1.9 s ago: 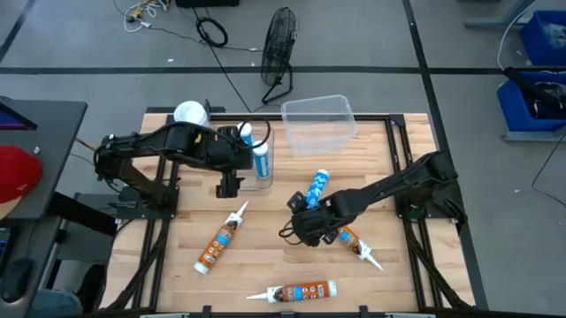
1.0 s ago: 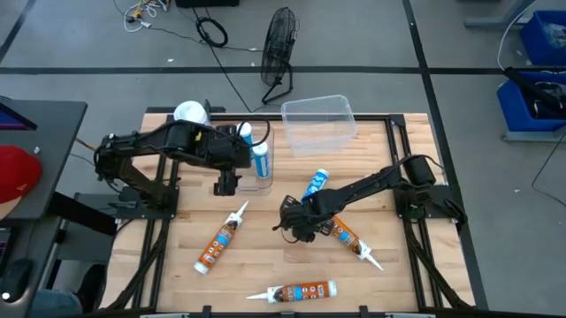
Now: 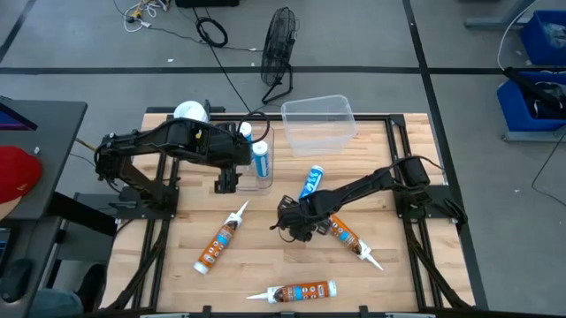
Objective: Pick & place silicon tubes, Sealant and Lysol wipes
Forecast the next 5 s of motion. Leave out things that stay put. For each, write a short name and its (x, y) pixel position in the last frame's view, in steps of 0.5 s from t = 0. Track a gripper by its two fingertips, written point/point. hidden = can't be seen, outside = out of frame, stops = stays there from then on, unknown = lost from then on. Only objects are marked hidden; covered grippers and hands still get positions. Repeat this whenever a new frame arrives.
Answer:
blue silicone tube with white cap: (309, 188) (298, 197) (292, 202) hidden (257, 178) (241, 162) (238, 165) (239, 168) stops
robot's left gripper: (241, 149)/(241, 173) (241, 149)/(241, 174) (238, 150)/(238, 174) (234, 151)/(234, 175) (220, 145)/(220, 170) (211, 137)/(213, 163) stops
robot's right gripper: (304, 219)/(293, 213) (293, 220)/(283, 212) (282, 224)/(276, 212) (276, 215)/(273, 199) (252, 182)/(254, 166) (239, 157)/(243, 143) (234, 161)/(238, 149) (234, 162)/(238, 151) stops

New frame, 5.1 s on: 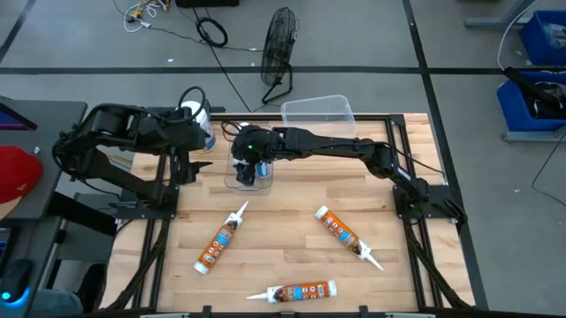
robot's left gripper: (211, 137)/(213, 163) (210, 138)/(212, 164) (205, 155)/(212, 177) (203, 186)/(214, 203) (219, 207)/(232, 222) (217, 221)/(232, 234) (213, 230)/(229, 242) (218, 230)/(235, 240) (216, 240)/(233, 249) (207, 246)/(224, 257) (210, 249)/(225, 259)
robot's right gripper: (235, 165)/(240, 150) (252, 151)/(258, 134) (305, 182)/(309, 168) (327, 197)/(331, 187) (337, 198)/(341, 189) (338, 207)/(341, 197) (330, 212)/(331, 202) (330, 216)/(330, 206) stops

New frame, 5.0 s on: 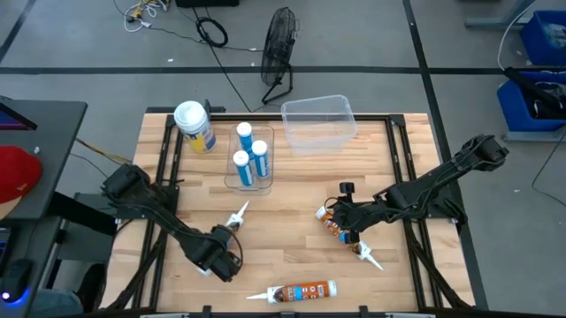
orange sealant cartridge with white nozzle: (221, 242) (224, 244) (231, 246) (239, 241) (258, 226) (282, 206) (299, 199) (309, 189) (313, 188) (314, 187) (311, 184)
robot's left gripper: (210, 249)/(225, 259) (214, 251)/(225, 260) (219, 255)/(229, 263) (228, 249)/(237, 259) (247, 228)/(255, 241) (269, 200)/(277, 215) (285, 190)/(292, 206) (298, 181)/(304, 198) (300, 179)/(307, 196) stops
robot's right gripper: (328, 219)/(327, 208) (328, 219)/(327, 208) (330, 218)/(330, 208) (335, 216)/(334, 206) (337, 212)/(337, 201) (326, 211)/(324, 188) (333, 211)/(325, 178) (332, 204)/(322, 171) (332, 196)/(324, 170) (328, 190)/(323, 171) (322, 187)/(320, 169)

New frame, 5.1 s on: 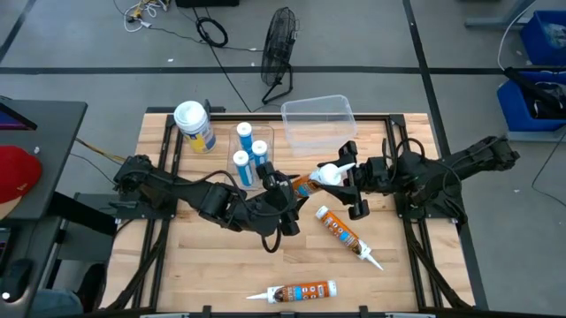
orange sealant cartridge with white nozzle: (310, 183) (314, 165) (320, 117) (310, 95) (294, 95) (298, 101) (301, 110) (302, 113) stops
robot's left gripper: (299, 174)/(308, 195) (291, 169)/(302, 188) (255, 164)/(268, 180) (243, 168)/(257, 183) (227, 144)/(243, 158) (217, 135)/(233, 150) stops
robot's right gripper: (322, 186)/(319, 168) (321, 165)/(321, 148) (320, 113)/(327, 100) (303, 85)/(312, 74) (285, 85)/(292, 75) (289, 90)/(296, 81) (294, 99)/(301, 92) (300, 103)/(308, 96) (298, 105)/(306, 99) stops

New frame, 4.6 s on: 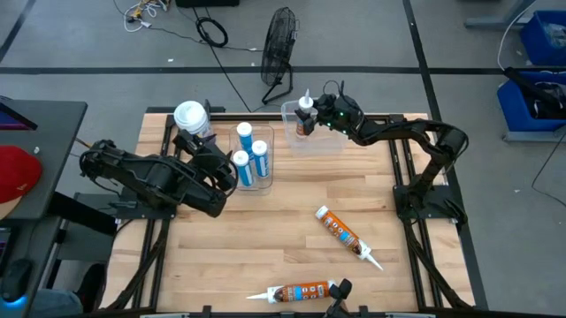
robot's left gripper: (217, 135)/(232, 150) (217, 135)/(232, 151) (217, 136)/(232, 151) (227, 154)/(238, 172) (246, 192)/(251, 213) stops
robot's right gripper: (296, 111)/(306, 101) (300, 108)/(310, 96) (318, 131)/(323, 115) (341, 187)/(341, 171) (345, 221)/(341, 203) (337, 256)/(331, 236) (337, 236)/(342, 218) (330, 222)/(338, 206) (341, 236)/(350, 220) (354, 246)/(364, 232) (352, 249)/(362, 234)

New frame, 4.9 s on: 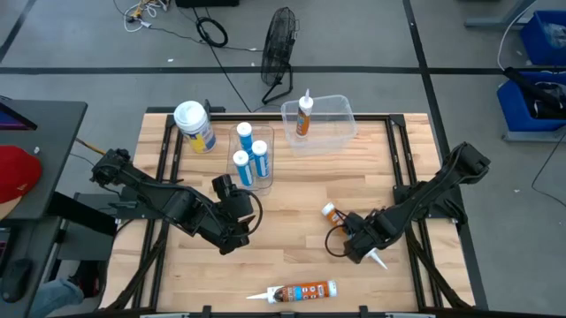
orange sealant cartridge with white nozzle: (352, 233) (347, 229) (342, 225) (326, 216) (316, 209) (312, 206) (310, 202) (308, 199) stops
robot's left gripper: (249, 195)/(255, 215) (249, 195)/(255, 215) (249, 195)/(255, 215) (251, 195)/(259, 215) (266, 189)/(275, 207) (278, 194)/(286, 207) (287, 209)/(294, 221) (287, 208)/(294, 222) (286, 211)/(291, 223) (286, 211)/(290, 222) (289, 207)/(291, 220)
robot's right gripper: (352, 247)/(363, 232) (357, 246)/(364, 235) (352, 242)/(357, 231) (335, 226)/(338, 214) (329, 208)/(327, 197) (324, 193)/(322, 184) (319, 189)/(316, 182) (318, 188)/(316, 181) (319, 185)/(316, 179) (319, 184)/(316, 177) (320, 181)/(317, 172)

